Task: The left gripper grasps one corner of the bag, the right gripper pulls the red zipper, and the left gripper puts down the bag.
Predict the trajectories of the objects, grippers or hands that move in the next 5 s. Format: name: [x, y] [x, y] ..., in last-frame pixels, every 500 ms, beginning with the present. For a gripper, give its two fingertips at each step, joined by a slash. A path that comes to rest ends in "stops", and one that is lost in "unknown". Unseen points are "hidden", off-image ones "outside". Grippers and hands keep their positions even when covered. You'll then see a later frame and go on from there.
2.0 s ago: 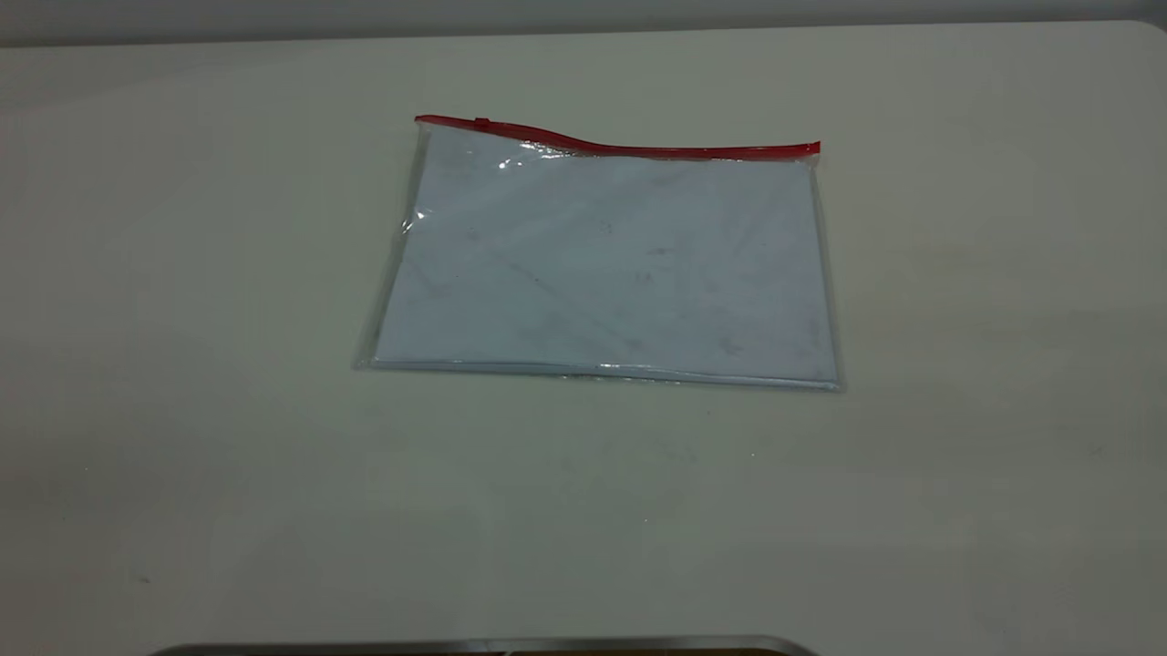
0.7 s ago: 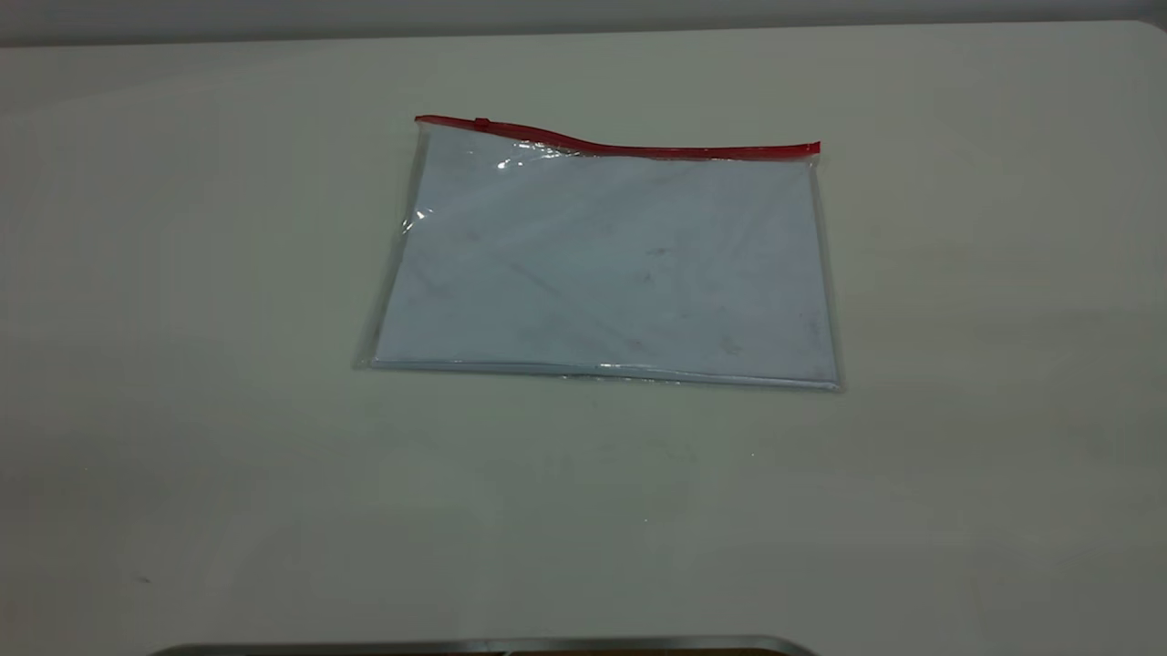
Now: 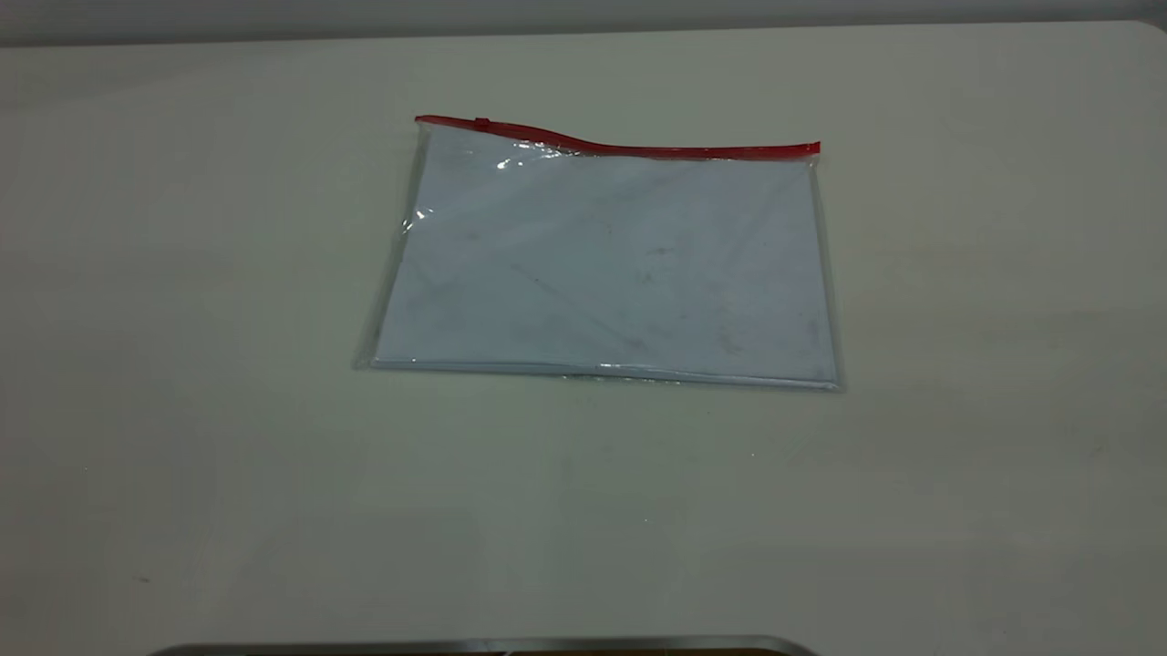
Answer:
clear plastic bag with red zipper: [609, 257] [609, 257] [609, 257] [609, 257] [609, 257] [609, 257] [609, 257] [628, 259] [648, 262] [608, 239] [599, 254]
robot's left gripper: outside outside outside [186, 106]/[251, 94] [329, 145]/[384, 143] [378, 164]/[428, 159] [408, 181]/[455, 174] [444, 170]/[454, 168] [480, 154]/[481, 155] [456, 99]/[455, 100] [455, 137]/[455, 138]
robot's right gripper: outside outside outside outside [1097, 84]/outside [1000, 108]/[1088, 76] [998, 108]/[1087, 76] [998, 108]/[1087, 76] [957, 103]/[1036, 65] [830, 114]/[892, 79] [742, 94]/[793, 63]

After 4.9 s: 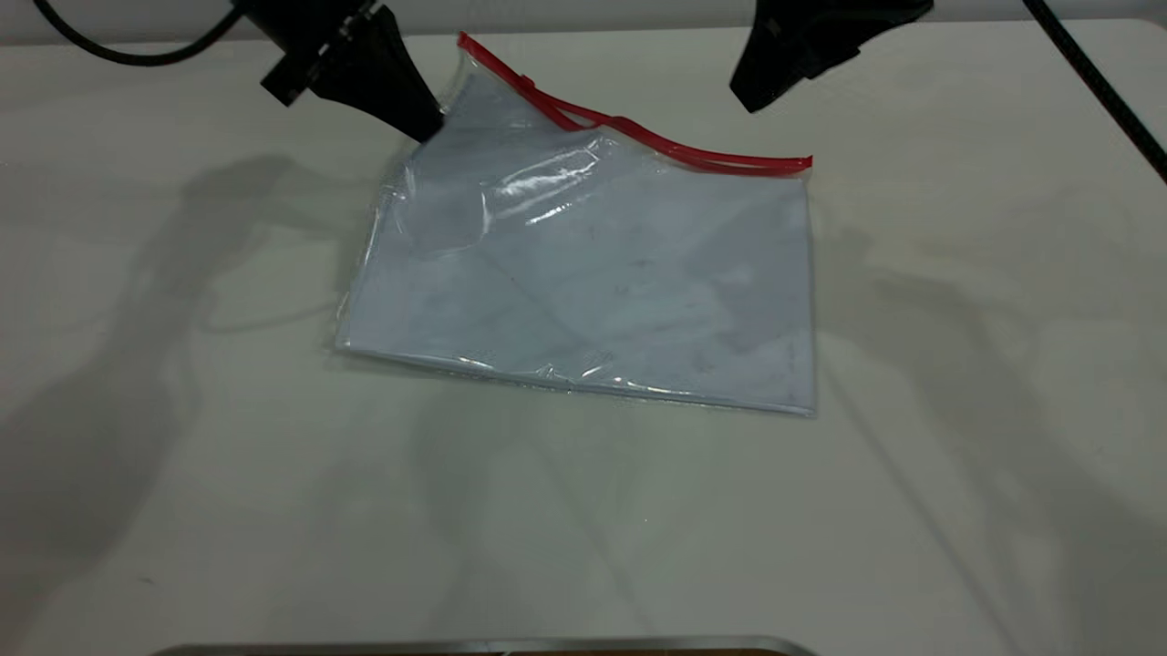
clear plastic bag with red zipper: [591, 251] [641, 267] [669, 282] [687, 292] [691, 293] [691, 293] [680, 300] [666, 308] [675, 315] [690, 322] [696, 321]
robot's left gripper: [438, 129]/[438, 130] [509, 151]/[509, 152] [502, 160]/[502, 161] [500, 194]/[509, 197] [509, 167]/[547, 171] [539, 175]/[561, 172] [515, 171]/[516, 174] [554, 124]/[552, 128] [617, 117]/[616, 121] [637, 117]/[635, 121] [641, 113]/[640, 117]
robot's right gripper: [746, 96]/[798, 65] [740, 101]/[789, 70] [739, 108]/[788, 79] [738, 110]/[788, 81] [738, 110]/[788, 81] [738, 110]/[788, 81] [739, 111]/[787, 80] [704, 87]/[750, 57] [641, 88]/[686, 60] [641, 111]/[682, 87] [667, 100]/[673, 97]

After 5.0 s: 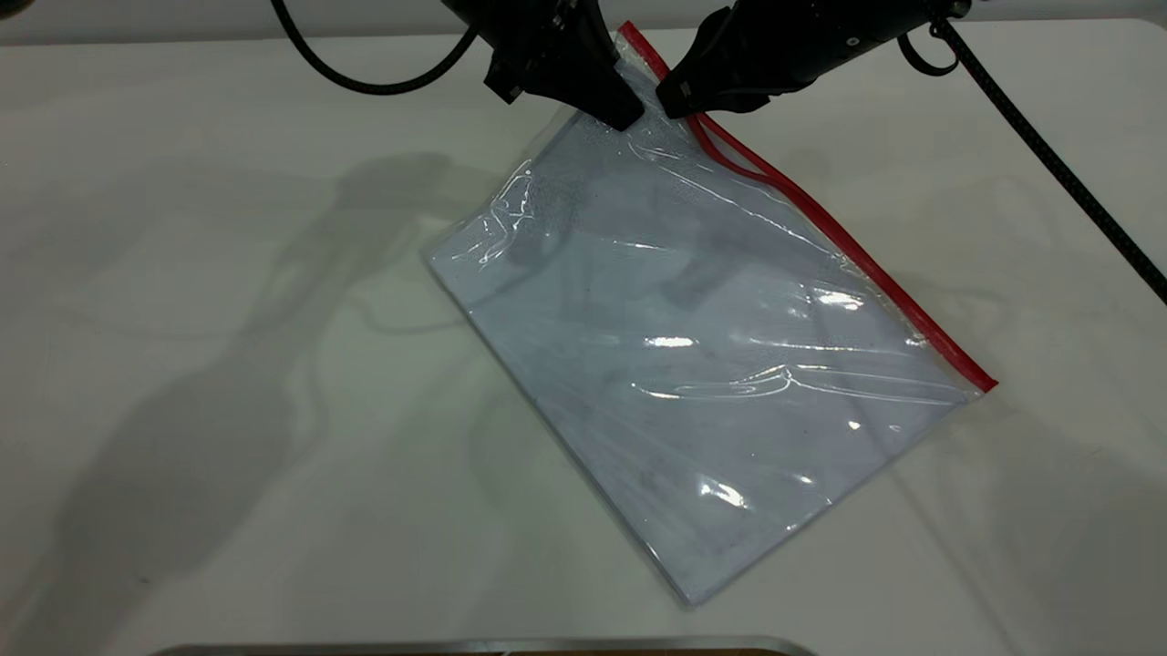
clear plastic bag with red zipper: [697, 321] [704, 328] [706, 331] [707, 332] [680, 295] [658, 264] [657, 263] [671, 251] [688, 249] stops
robot's left gripper: [641, 113]/[640, 117] [646, 117]/[645, 121] [666, 110]/[665, 113] [671, 111]/[671, 113] [641, 91]/[641, 93] [609, 71]/[609, 73] [607, 73]/[609, 73] [620, 57]/[622, 56] [640, 56]/[642, 56] stops
robot's right gripper: [668, 100]/[673, 97] [685, 125]/[688, 124] [723, 139]/[726, 138] [736, 153]/[740, 151] [767, 187]/[772, 184] [799, 219]/[808, 212] [746, 164]/[784, 138] [723, 124]/[756, 101] [719, 101]/[748, 81] [735, 115]/[755, 101] [731, 132]/[747, 120]

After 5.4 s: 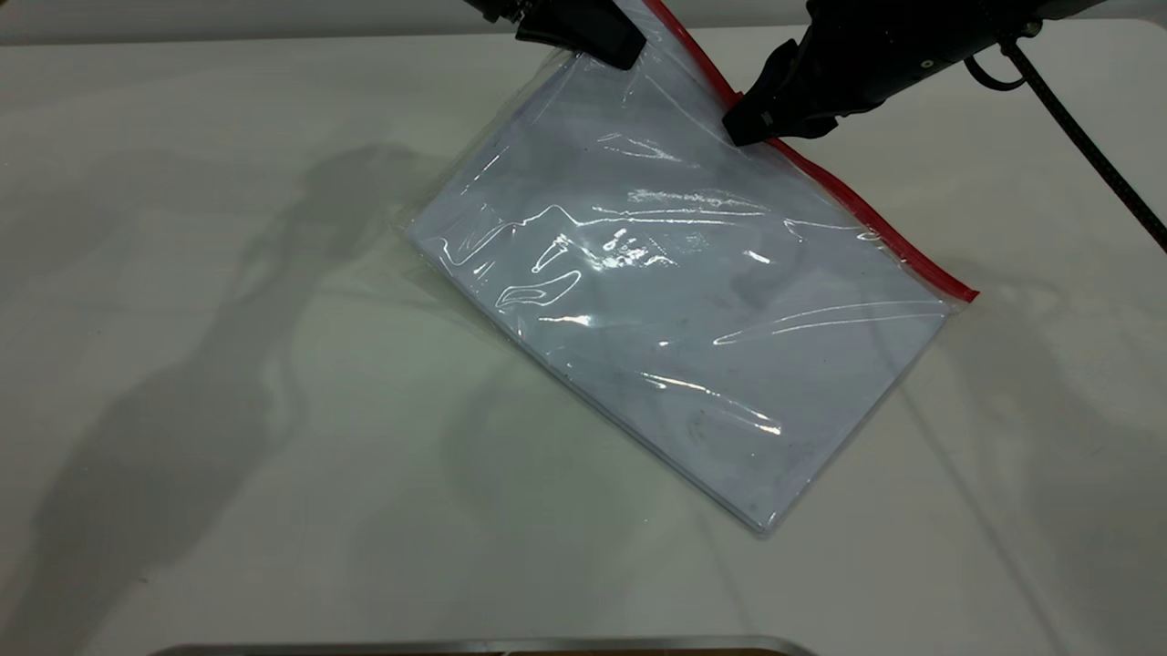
clear plastic bag with red zipper: [691, 251] [691, 251] [688, 251] [686, 246] [660, 231] [656, 221] [653, 211] [648, 213] [642, 236] [646, 258] [647, 264]
robot's left gripper: [641, 56]/[643, 56] [641, 56]/[643, 56] [641, 56]/[643, 55] [643, 43]/[645, 42] [614, 31]/[616, 29] [588, 8]/[590, 7] [588, 6]/[591, 5] [586, 7]/[588, 5] outside outside outside
robot's right gripper: [725, 131]/[741, 119] [719, 120]/[734, 110] [726, 118]/[728, 117] [740, 126]/[742, 125] [761, 155]/[764, 153] [826, 167]/[829, 166] [889, 209]/[891, 208] [920, 251]/[923, 250] [912, 261]/[945, 248] [945, 52]/[1001, 30] outside

